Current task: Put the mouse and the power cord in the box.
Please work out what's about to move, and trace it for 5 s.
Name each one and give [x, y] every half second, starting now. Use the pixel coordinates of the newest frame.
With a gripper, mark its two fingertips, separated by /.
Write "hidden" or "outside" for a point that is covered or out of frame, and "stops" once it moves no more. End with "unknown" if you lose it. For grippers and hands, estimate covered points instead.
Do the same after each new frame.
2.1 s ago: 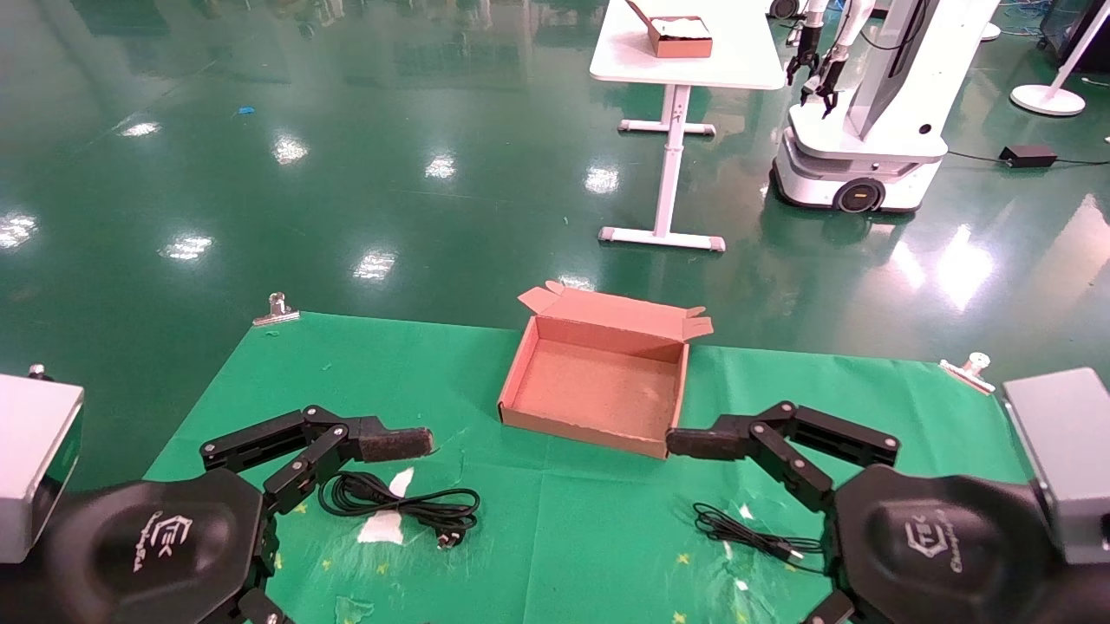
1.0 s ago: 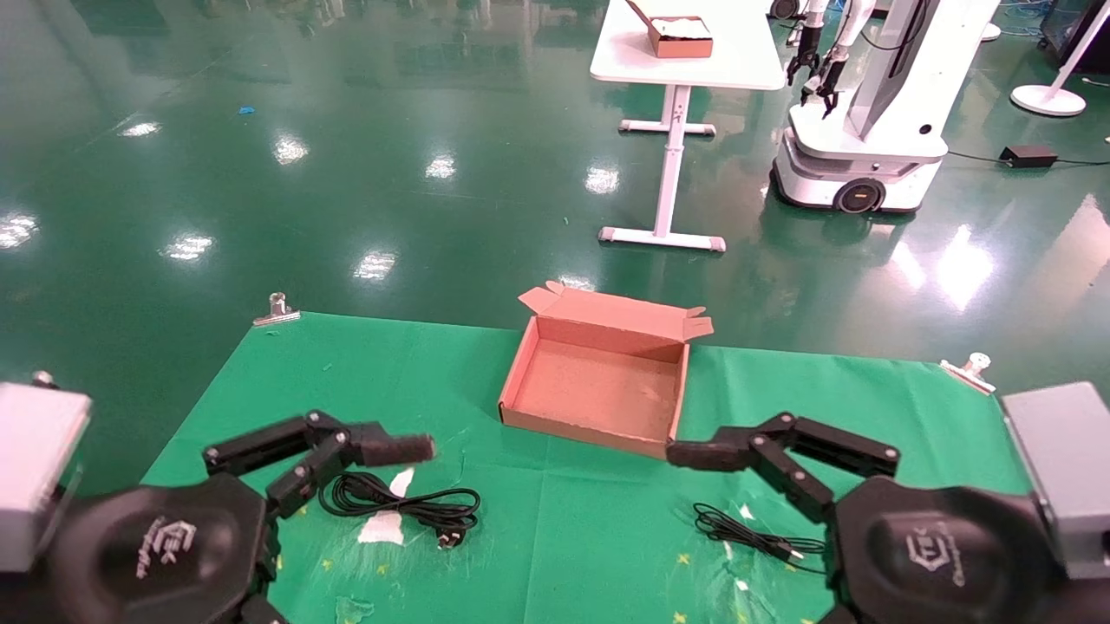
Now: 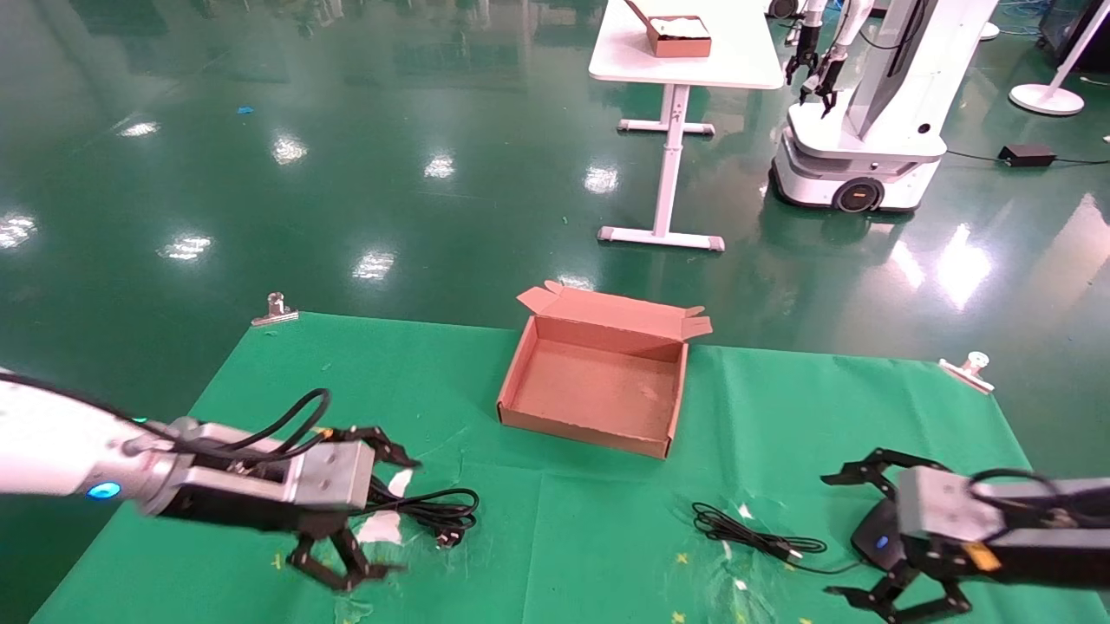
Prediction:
black wired mouse: [886, 536] [886, 536] [886, 536] [886, 536] [886, 536] [886, 536] [886, 529] [885, 494] [666, 378] [616, 393] [597, 395]
bundled black power cord: [401, 506] [401, 506] [401, 506] [401, 506] [401, 506] [405, 504] [411, 474] [421, 336] [478, 172] [503, 149] [489, 218]
robot's left gripper: [413, 545]/[425, 466] [390, 517]/[405, 451] [385, 527]/[405, 463] [380, 522]/[400, 462] [387, 516]/[402, 469] [395, 504]/[401, 483] [396, 475]/[398, 468] [422, 341]/[421, 334] [499, 145]/[496, 138] [489, 166]/[486, 160] [475, 228]/[473, 222]
robot's right gripper: [820, 562]/[821, 480] [805, 556]/[798, 483] [784, 560]/[777, 489] [782, 560]/[775, 492] [777, 550]/[772, 499] [772, 536]/[770, 513] [772, 515]/[772, 508] [790, 391]/[790, 386] [666, 278]/[666, 272] [620, 323]/[621, 319] [614, 354]/[616, 350]

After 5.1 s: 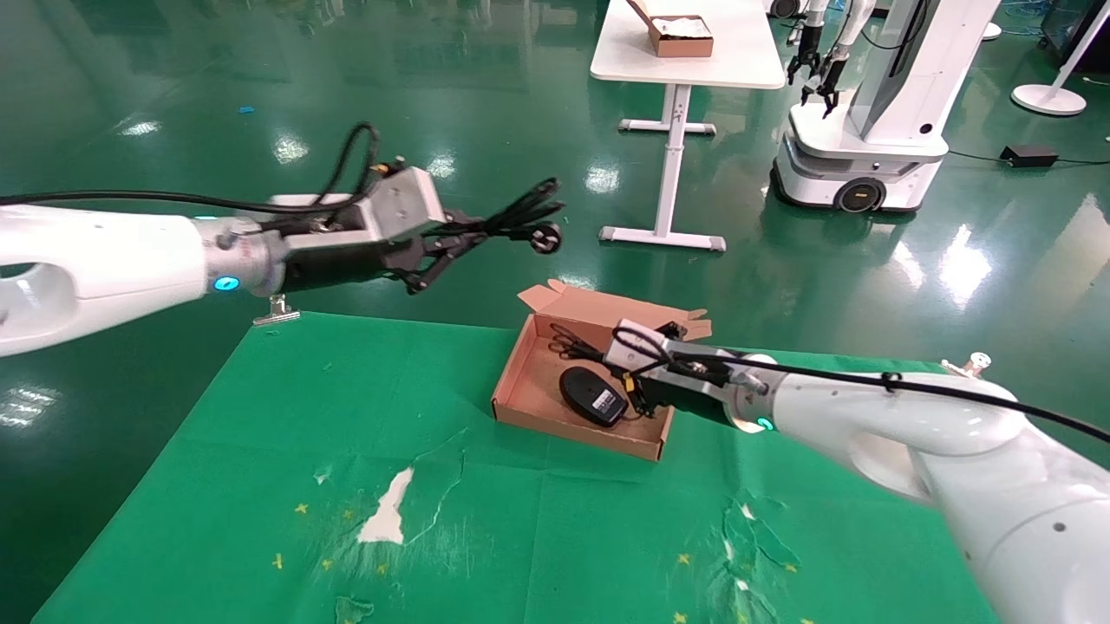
bundled black power cord: [486, 232] [565, 286] [633, 369] [600, 353] [594, 389] [591, 400] stops
robot's left gripper: [485, 237]/[483, 230] [562, 305]/[561, 298] [608, 364]/[606, 357] [579, 351]/[577, 344] [584, 372]/[578, 355] [581, 402]/[560, 362] [548, 432]/[517, 363] [479, 512]/[457, 402] outside/[410, 479] outside/[414, 470] [418, 619]/[417, 465]
robot's right gripper: [616, 353]/[618, 349] [690, 314]/[697, 298] [796, 278]/[812, 229] [810, 285]/[832, 214] [787, 292]/[816, 216] [748, 313]/[782, 235] [715, 365]/[747, 277] [687, 482]/[708, 367] outside/[681, 465] [676, 609]/[684, 454] [677, 601]/[685, 450]

